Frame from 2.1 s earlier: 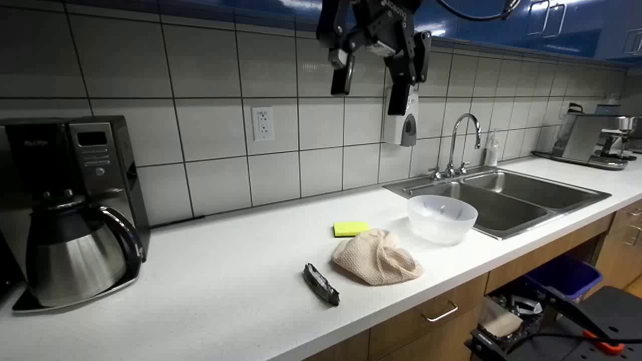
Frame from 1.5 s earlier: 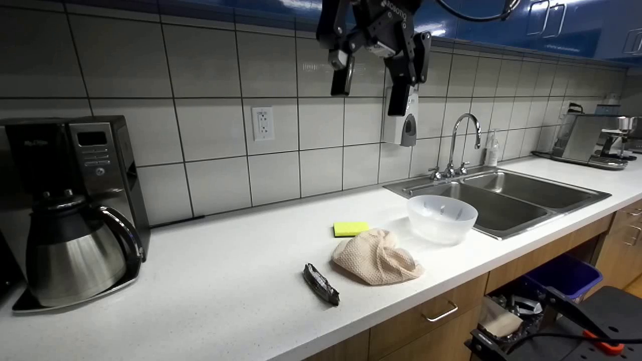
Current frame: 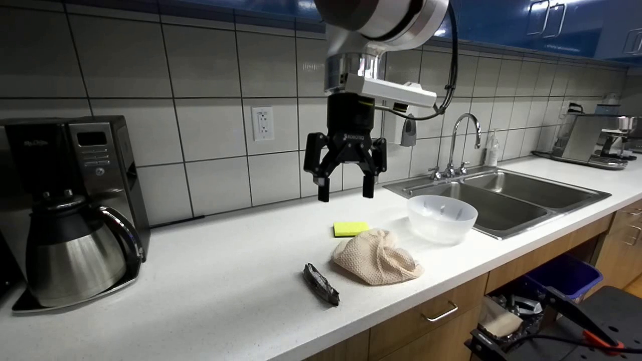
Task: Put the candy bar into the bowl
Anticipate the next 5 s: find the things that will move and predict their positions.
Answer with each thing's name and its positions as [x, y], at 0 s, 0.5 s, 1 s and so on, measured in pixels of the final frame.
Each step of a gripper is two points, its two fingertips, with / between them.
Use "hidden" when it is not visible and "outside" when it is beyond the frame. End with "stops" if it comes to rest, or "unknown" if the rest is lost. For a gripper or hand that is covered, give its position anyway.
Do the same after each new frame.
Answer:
dark wrapped candy bar: [321, 284] [321, 284] [321, 284] [321, 284] [321, 284] [321, 284] [321, 284] [322, 283] [323, 280] [316, 263] [307, 227]
gripper: [365, 197]/[326, 201] [361, 221]/[324, 227] [359, 240]/[325, 251] [349, 253]/[316, 266] [344, 262]/[314, 276] [344, 269]/[315, 284] [341, 276]/[313, 291] [334, 282]/[315, 293] [331, 283]/[320, 289] [319, 267]/[309, 272] [308, 225]/[299, 230]

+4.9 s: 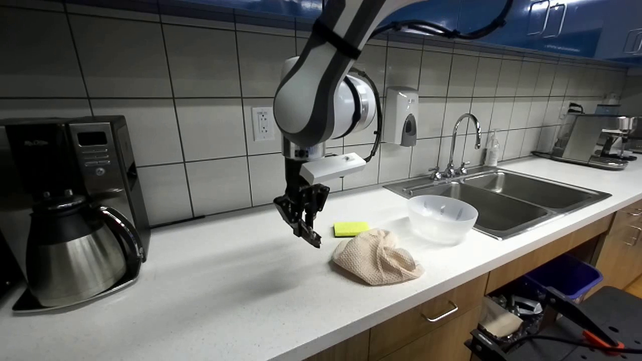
dark wrapped candy bar: [304, 230] [326, 209] [369, 197] [416, 187] [446, 182] [451, 184] [445, 193] [443, 205] [440, 218] [440, 223] [440, 225]
gripper: [307, 229]/[298, 234] [328, 208]/[319, 212] [372, 195]/[362, 198] [419, 186]/[410, 188] [452, 180]/[443, 182] [455, 184]/[447, 186] [448, 193]/[440, 195] [447, 208]/[439, 209] [451, 220]/[441, 222] [456, 212]/[433, 216] [457, 192]/[432, 197]

